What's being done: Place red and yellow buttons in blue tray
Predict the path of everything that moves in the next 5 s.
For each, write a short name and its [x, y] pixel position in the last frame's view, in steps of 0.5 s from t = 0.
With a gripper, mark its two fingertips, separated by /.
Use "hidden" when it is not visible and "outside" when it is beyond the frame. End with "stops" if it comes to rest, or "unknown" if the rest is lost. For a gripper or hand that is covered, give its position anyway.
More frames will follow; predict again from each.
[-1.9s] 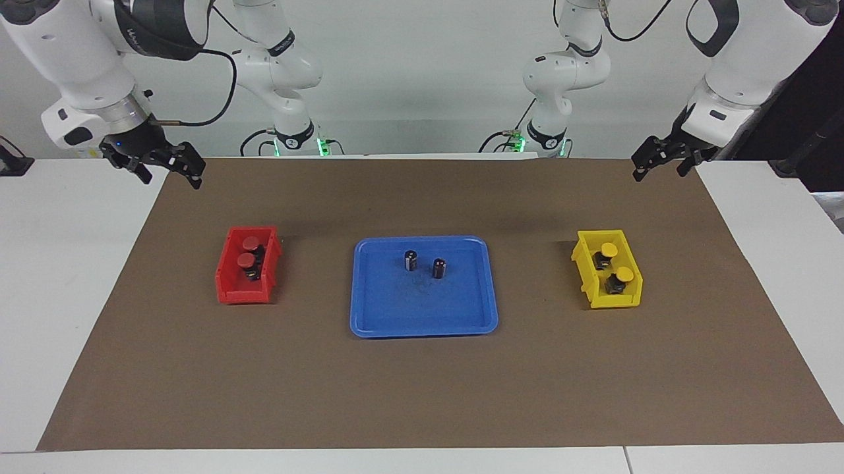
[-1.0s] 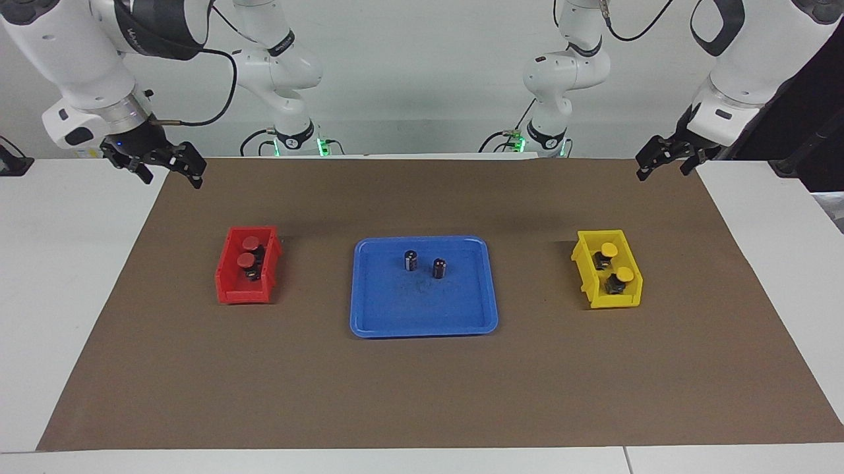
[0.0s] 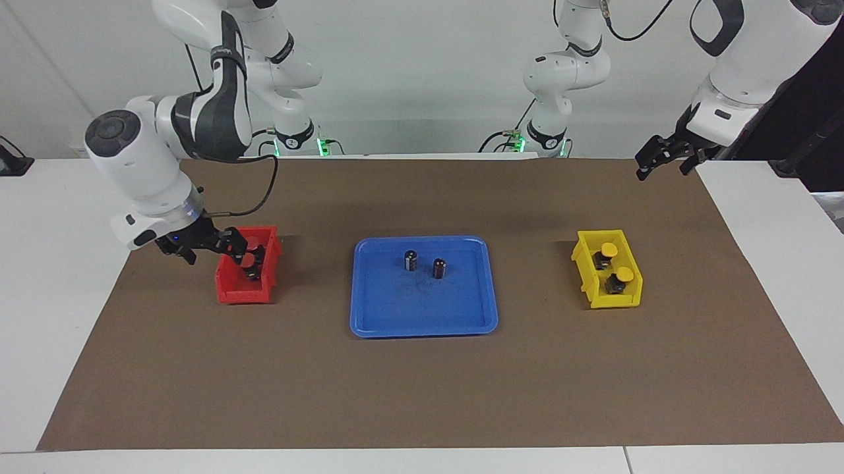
red push button: [249, 266] [249, 266] [249, 266] [249, 266] [249, 266] [248, 266] [241, 262] [245, 249] [366, 274] [402, 303] [407, 304]
robot's left gripper: [643, 176]/[684, 171] [643, 176]/[684, 171] [644, 176]/[684, 171] [644, 176]/[684, 171] [644, 176]/[684, 171] [644, 176]/[684, 171] [644, 176]/[684, 171] [644, 176]/[684, 171] [634, 192]/[673, 186] [586, 235]/[620, 230] [590, 262]/[616, 257]
robot's right gripper: [196, 262]/[239, 263] [217, 268]/[252, 267] [228, 264]/[256, 263] [232, 265]/[259, 263] [234, 265]/[257, 263] [237, 265]/[255, 263] [230, 261]/[248, 259] [246, 245]/[266, 243] [362, 272]/[381, 272] [393, 301]/[412, 303] [398, 302]/[416, 304]

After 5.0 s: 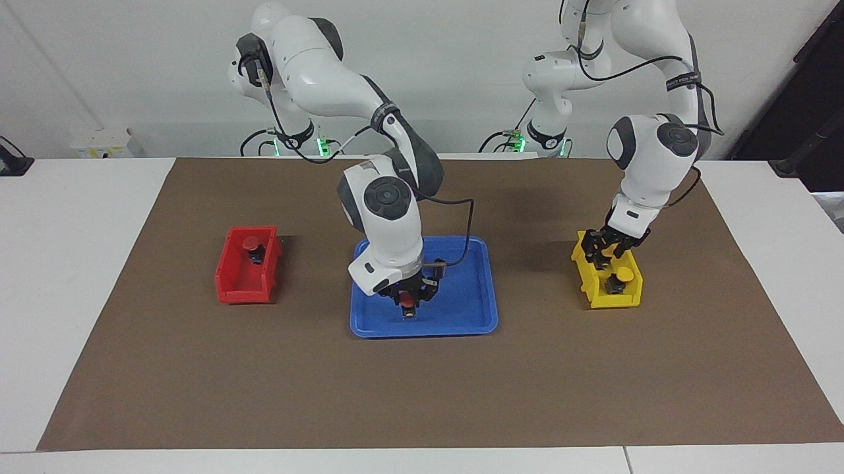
yellow push button: [605, 255] [605, 255] [605, 255] [605, 255] [605, 255] [605, 255] [610, 246] [588, 244] [521, 273] [454, 303] [449, 301]
robot's left gripper: [590, 261]/[616, 257] [605, 259]/[630, 255] [606, 256]/[631, 252] [603, 257]/[627, 252] [598, 257]/[623, 253] [601, 257]/[617, 254] [605, 250]/[620, 247] [599, 236]/[615, 233] [476, 277]/[492, 274] [449, 303]/[465, 300] [443, 302]/[459, 299]
robot's right gripper: [398, 302]/[416, 304] [398, 296]/[415, 298] [400, 296]/[417, 298] [386, 291]/[424, 295] [268, 270]/[311, 267] [235, 250]/[270, 246] [232, 248]/[261, 246] [236, 248]/[261, 245] [238, 248]/[261, 245] stops

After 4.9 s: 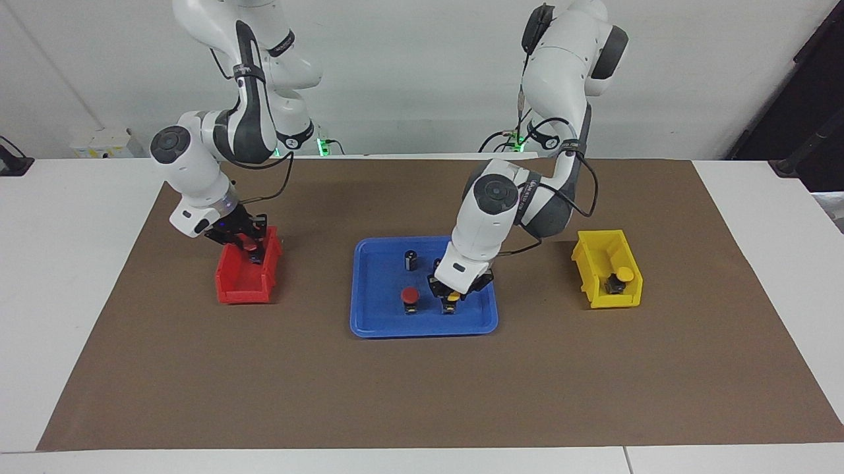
red push button: [253, 249] [247, 249] [255, 249] [326, 258] [368, 287] [370, 297] [373, 303] stops
robot's left gripper: [444, 302]/[460, 299] [434, 297]/[466, 292] [498, 273]/[537, 262] [628, 229]/[669, 225] [613, 254]/[649, 250] [611, 265]/[636, 260] [617, 273]/[626, 254] [628, 275]/[631, 254] [624, 286]/[625, 263] stops
robot's right gripper: [244, 248]/[260, 245] [240, 248]/[256, 245] [237, 244]/[256, 241] [316, 253]/[335, 252] [359, 289]/[377, 286] [362, 299]/[380, 295] [365, 301]/[381, 297] [357, 302]/[387, 293] [323, 287]/[365, 277] [214, 240]/[263, 240] [155, 184]/[203, 187]

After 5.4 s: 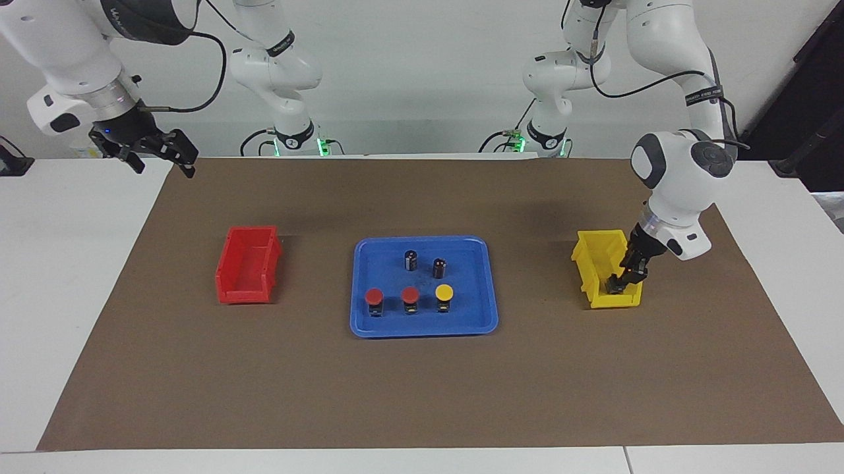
yellow push button: [620, 280] [620, 280] [597, 275] [565, 267] [512, 282] [483, 295] [471, 298] stops
robot's left gripper: [624, 284]/[625, 269] [624, 285]/[625, 269] [622, 281]/[624, 268] [577, 265]/[586, 253] [497, 282]/[513, 278] [472, 288]/[490, 288] [464, 292]/[481, 292] [460, 293]/[476, 293] [461, 293]/[477, 293] [458, 293]/[479, 293] [466, 291]/[504, 289]
robot's right gripper: [142, 169]/[189, 173] [143, 172]/[190, 176] [152, 177]/[200, 180] stops

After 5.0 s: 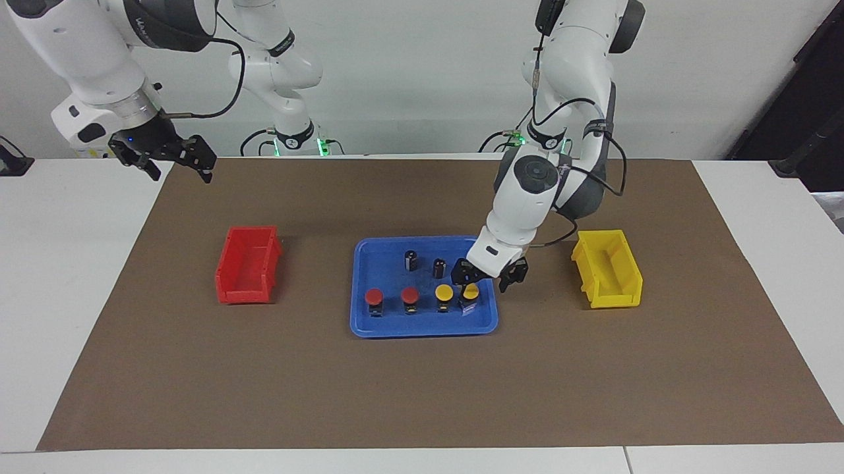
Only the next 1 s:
robot's left gripper: [468, 290]/[506, 288] [562, 210]/[605, 207] [629, 186]/[668, 183]

